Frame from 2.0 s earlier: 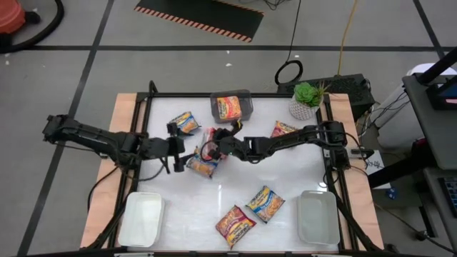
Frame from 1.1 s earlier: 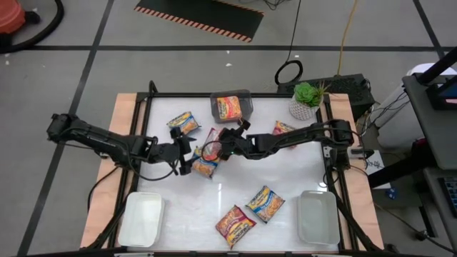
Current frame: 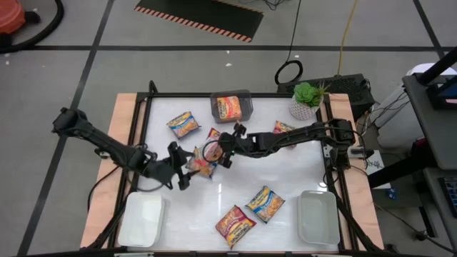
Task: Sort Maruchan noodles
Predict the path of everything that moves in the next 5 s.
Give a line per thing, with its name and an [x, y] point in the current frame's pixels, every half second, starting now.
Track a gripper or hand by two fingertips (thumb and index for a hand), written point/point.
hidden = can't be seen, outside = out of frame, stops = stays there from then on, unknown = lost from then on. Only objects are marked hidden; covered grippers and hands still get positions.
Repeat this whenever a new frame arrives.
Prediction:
robot's left gripper: [196, 155]/[201, 171] [203, 161]/[209, 178] [203, 160]/[210, 175] [203, 161]/[210, 177] [200, 154]/[209, 168] [196, 149]/[205, 162] [192, 146]/[201, 159] [194, 145]/[202, 156] [197, 149]/[200, 154] [201, 153]/[203, 157] [204, 157]/[206, 161]
robot's right gripper: [220, 143]/[220, 143] [220, 143]/[220, 143] [219, 144]/[219, 144] [219, 144]/[219, 144] [219, 145]/[219, 145] [218, 145]/[218, 145] [217, 146]/[217, 146] [216, 148]/[216, 148] [216, 148]/[216, 148] [217, 146]/[217, 145] [239, 150]/[242, 145]

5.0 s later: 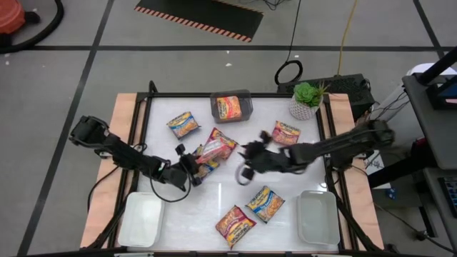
red-orange ramen packet: [211, 150] [214, 146] [221, 143] [226, 113] [228, 87] [228, 94] [230, 97] [232, 99] [231, 100] [233, 102] [241, 106]
robot's left gripper: [204, 157]/[206, 161] [205, 152]/[206, 153] [214, 146]/[214, 146] [225, 118]/[225, 118] [223, 93]/[223, 93] [224, 97]/[224, 97] [226, 100]/[226, 100] [228, 101]/[228, 101] [227, 95]/[227, 95] [229, 93]/[230, 92] [235, 88]/[236, 88]
robot's right gripper: [239, 150]/[242, 145] [258, 157]/[260, 152] stops

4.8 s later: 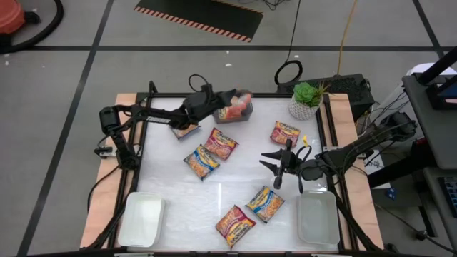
red-orange ramen packet: [239, 105] [244, 107] [244, 107] [244, 107] [244, 107] [244, 106] [244, 106] [245, 105] [246, 101] [246, 97] [242, 97]
robot's left gripper: [235, 90]/[235, 90] [240, 94]/[240, 94] [241, 121]/[241, 122] [218, 120]/[219, 121] [211, 122]/[211, 123] [205, 132]/[205, 134] [205, 130]/[205, 131] stops
robot's right gripper: [259, 160]/[261, 154] [259, 160]/[261, 154] [264, 153]/[267, 149] [253, 135]/[255, 130] [248, 125]/[248, 120] [250, 115]/[249, 111] [250, 118]/[249, 112] [251, 114]/[250, 107] [249, 105]/[249, 105] [240, 93]/[240, 93] [243, 94]/[243, 94]

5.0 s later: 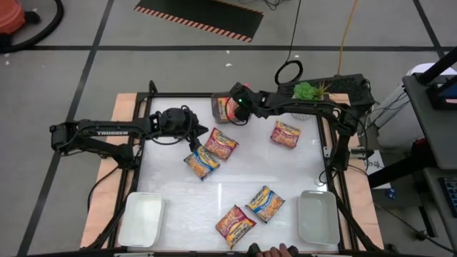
red-orange ramen packet: [242, 97] [243, 96] [238, 99] [226, 104] [226, 104] [226, 105] [226, 105] [226, 105] [225, 105] [222, 104] [219, 102]
human hand: [250, 255]/[282, 245] [250, 255]/[281, 244] [239, 255]/[268, 242] [229, 252]/[263, 245] outside outside outside outside outside outside outside
robot's left gripper: [208, 129]/[208, 130] [208, 131]/[209, 132] [208, 131]/[209, 133] [208, 131]/[209, 133] [203, 131]/[204, 132] [194, 125]/[194, 126] [193, 124]/[194, 125] [193, 118]/[194, 120] [197, 113]/[197, 114] [195, 116]/[196, 118] [195, 117]/[196, 118]
robot's right gripper: [242, 95]/[242, 95] [245, 93]/[245, 93] [237, 99]/[237, 99] [229, 106]/[225, 102] [228, 112]/[227, 105] [240, 115]/[240, 108] [255, 113]/[256, 107] [259, 119]/[260, 114] [252, 113]/[252, 112] [245, 116]/[245, 116] [236, 115]/[236, 115]

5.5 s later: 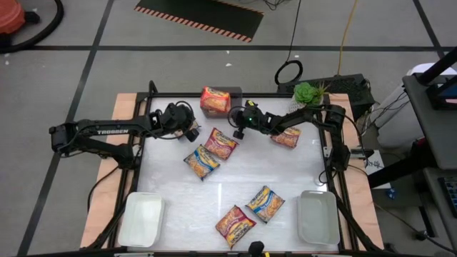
maroon ramen packet: [221, 144] [221, 144] [221, 144] [221, 144] [221, 144] [221, 144] [218, 145] [218, 142] [229, 136] [237, 130] [239, 124]
robot's left gripper: [194, 118]/[195, 119] [195, 119]/[196, 120] [200, 118]/[201, 119] [204, 115]/[205, 116] [208, 112]/[209, 113] [209, 111]/[210, 112] [209, 111]/[210, 112] [208, 113]/[209, 114] [205, 113]/[206, 114] [209, 125]/[210, 126] [213, 127]/[217, 136]
robot's right gripper: [234, 111]/[234, 111] [232, 115]/[232, 115] [235, 129]/[235, 129] [235, 143]/[235, 139] [238, 147]/[239, 139] [237, 147]/[239, 140] [233, 148]/[234, 142] [233, 137]/[233, 137] [235, 126]/[235, 126] [238, 121]/[238, 121] [244, 113]/[244, 113]

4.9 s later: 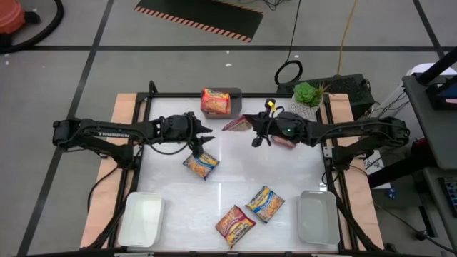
maroon ramen packet: [239, 124] [242, 121] [240, 126] [237, 132] [236, 133] [237, 130] [235, 130] [227, 133] stops
robot's left gripper: [212, 131]/[214, 137] [221, 128]/[227, 142] [222, 126]/[227, 140] [229, 131]/[231, 145] [228, 131]/[230, 141] [227, 130]/[229, 134] [227, 130]/[228, 134] [225, 126]/[227, 129] [220, 127]/[222, 130] stops
robot's right gripper: [243, 114]/[243, 114] [244, 113]/[244, 113] [244, 117]/[244, 117] [241, 124]/[241, 124] [241, 124]/[241, 124] [241, 124]/[241, 124] [250, 112]/[252, 109] [250, 113]/[255, 105] [238, 130]/[241, 122] [238, 141]/[240, 134] [237, 138]/[239, 130]

